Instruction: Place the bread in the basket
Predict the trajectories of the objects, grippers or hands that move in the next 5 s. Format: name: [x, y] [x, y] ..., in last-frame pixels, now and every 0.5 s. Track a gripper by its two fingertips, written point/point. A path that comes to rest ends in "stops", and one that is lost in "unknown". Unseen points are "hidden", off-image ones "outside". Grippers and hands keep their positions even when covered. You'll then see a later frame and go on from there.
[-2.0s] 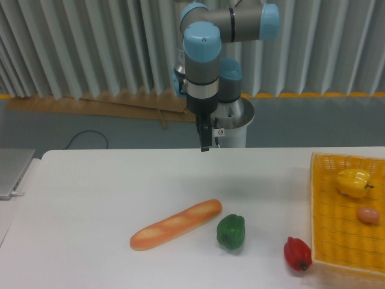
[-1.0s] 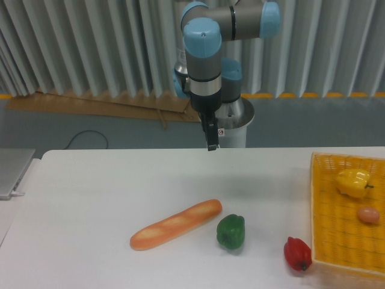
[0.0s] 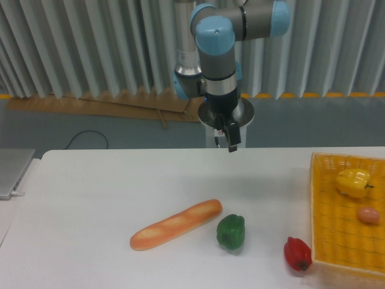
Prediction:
gripper: [230, 151]/[219, 130] [254, 152]/[235, 135] [268, 153]/[246, 138] [273, 155]/[249, 141] [274, 164]/[249, 150] [252, 174]/[233, 156] [240, 189]/[227, 166] [232, 199]/[219, 177] [213, 211]/[200, 190] [183, 217]/[170, 195] [183, 228]/[169, 207]

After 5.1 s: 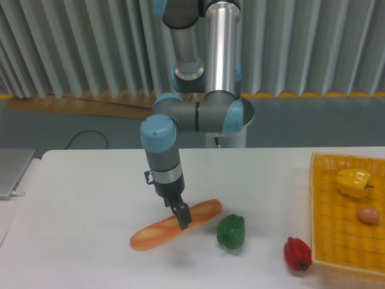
baguette bread: [176, 225] [176, 225] [176, 225] [176, 225] [176, 225] [176, 225] [176, 225] [178, 228] [180, 224] [183, 221] [186, 215]
gripper: [185, 228]/[170, 207] [191, 234]/[176, 213] [190, 235]/[174, 215] [181, 236]/[165, 216] [180, 238]/[164, 218] [179, 238]/[164, 218] [183, 239]/[168, 220] [181, 236]/[170, 223] [181, 235]/[171, 223] [182, 231]/[172, 219] [190, 222]/[179, 212]

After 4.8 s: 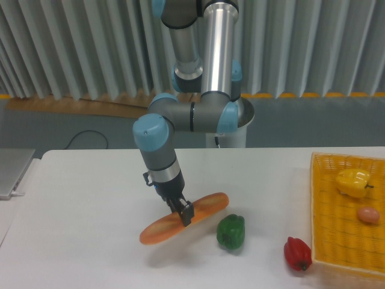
baguette bread: [184, 219] [190, 209] [205, 194] [226, 185] [264, 178] [296, 173] [314, 181] [329, 187] [343, 195] [352, 202] [355, 208]
gripper: [189, 224]/[177, 213] [196, 214]/[184, 204] [210, 199]/[197, 189] [230, 193]/[217, 182] [269, 183]/[253, 173] [307, 174]/[289, 167] [327, 182]/[308, 175] [341, 189]/[321, 182] [354, 196]/[334, 188] [367, 204]/[346, 197] [368, 207]/[347, 200]

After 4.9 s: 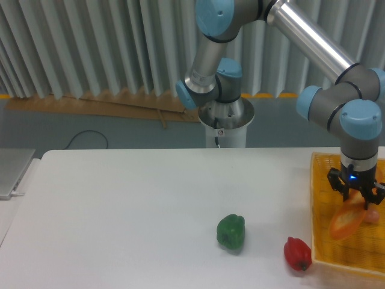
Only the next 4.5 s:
baguette bread: [356, 207] [351, 213] [350, 216] stops
yellow bell pepper: [353, 183] [344, 180] [339, 178] stops
brown egg: [368, 215] [374, 218] [377, 220] stops
gripper: [368, 207]/[347, 200] [372, 207]/[337, 195] [360, 205]/[326, 192] [317, 212]/[287, 196] [285, 213]/[265, 191] [241, 196]/[226, 172] [226, 180]/[211, 158] [223, 164]/[213, 142] [221, 162]/[213, 140] [221, 150]/[214, 129]

